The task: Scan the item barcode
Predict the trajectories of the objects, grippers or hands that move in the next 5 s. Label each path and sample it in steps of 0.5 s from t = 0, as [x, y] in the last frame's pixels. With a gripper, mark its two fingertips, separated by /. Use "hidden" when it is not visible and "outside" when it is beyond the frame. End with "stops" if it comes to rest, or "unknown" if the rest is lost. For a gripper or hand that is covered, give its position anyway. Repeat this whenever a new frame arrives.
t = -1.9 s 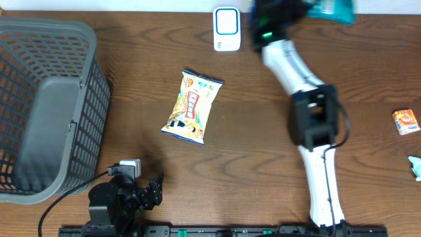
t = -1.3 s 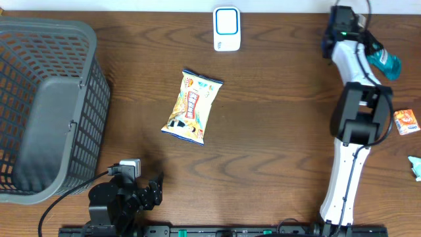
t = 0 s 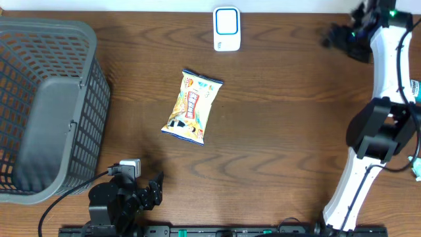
yellow snack bag: [193, 107] [193, 107] [193, 107] [193, 107] [193, 108] [208, 109] [217, 100] [249, 106] [257, 114] [257, 120] [258, 125]
robot's right gripper: [315, 37]/[342, 49] [199, 68]/[223, 72] [173, 96]/[198, 101] [178, 95]/[199, 101] [187, 103]/[199, 105] [204, 107]/[205, 107] [213, 95]/[213, 95] [245, 102]/[246, 102] [262, 98]/[262, 98] [261, 104]/[261, 104] [260, 122]/[260, 122]

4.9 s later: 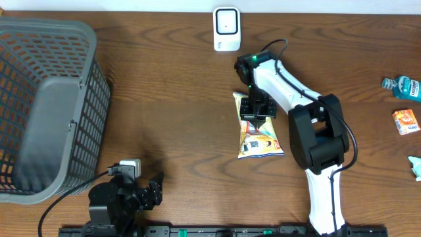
yellow snack bag: [257, 125] [259, 124] [260, 123] [262, 122] [262, 122] [264, 126] [263, 124] [264, 123] [274, 122] [234, 131] [181, 149]
robot's right gripper: [258, 126]/[258, 126] [262, 110]/[262, 110] [257, 142]/[257, 142] [259, 135]/[259, 135] [252, 119]/[252, 119] [255, 119]/[256, 119] [256, 105]/[275, 105] [239, 128]/[261, 120] [265, 127]/[265, 127] [223, 133]/[223, 133] [217, 123]/[217, 123]

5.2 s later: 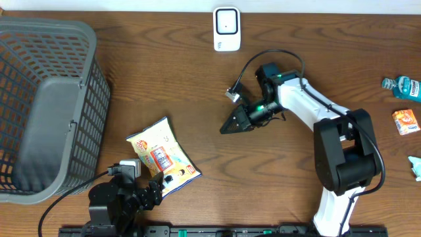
yellow snack bag: [164, 157] [161, 157] [158, 158] [157, 158] [211, 127] [225, 119] [226, 118] [224, 119] [272, 133] [296, 126] [287, 129]
robot's right gripper: [220, 131]/[222, 131] [183, 146]/[195, 137] [162, 163]/[177, 158] [172, 158]/[172, 158] [237, 124]/[237, 124] [247, 103]/[268, 104] [222, 115]/[252, 119] [225, 120]/[238, 121] [283, 131]/[283, 131] [312, 129]/[312, 129] [278, 138]/[289, 132]

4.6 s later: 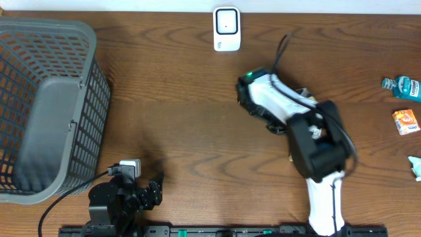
yellow snack bag: [301, 125] [283, 130] [264, 135] [246, 140] [243, 142] [240, 143] [240, 142] [240, 142] [243, 139] [250, 130] [244, 104]
robot's right gripper: [311, 132]/[311, 132] [267, 141]/[280, 134] [232, 138]/[247, 134] [228, 122]/[231, 122] [249, 135]/[249, 135] [242, 145]/[242, 145] [234, 117]/[258, 118] [222, 144]/[244, 140] [237, 141]/[237, 141] [247, 131]/[247, 131] [228, 126]/[228, 126]

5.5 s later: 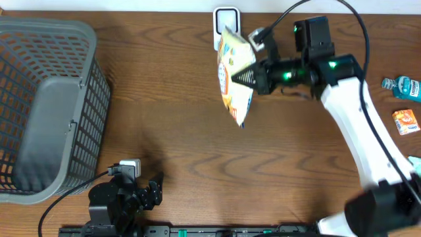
yellow snack bag: [235, 75] [228, 53] [232, 43] [237, 40] [239, 36] [240, 32] [236, 31] [232, 37] [226, 49] [227, 51] [219, 47]
robot's right gripper: [233, 78]/[233, 78] [226, 55]/[226, 55] [231, 44]/[231, 44] [235, 40]/[235, 40] [236, 35]/[236, 35] [238, 31]/[238, 31] [233, 32]/[233, 32] [234, 36]/[234, 36] [230, 54]/[230, 54] [230, 56]/[230, 56] [222, 53]/[222, 53]

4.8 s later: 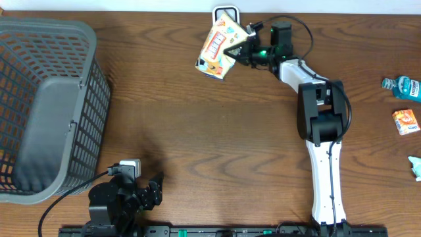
yellow snack bag: [220, 46] [218, 49] [219, 43] [221, 40] [226, 53] [244, 66] [253, 69] [253, 69] [253, 70] [311, 77] [370, 98]
robot's right gripper: [225, 51]/[225, 51] [224, 54]/[224, 54] [226, 47]/[226, 47] [231, 36]/[231, 36] [236, 62]/[236, 62] [309, 42]/[309, 42] [301, 50]/[331, 56] [223, 71]/[253, 65] [237, 77]/[257, 76] [284, 84]/[284, 84] [387, 95]/[387, 95]

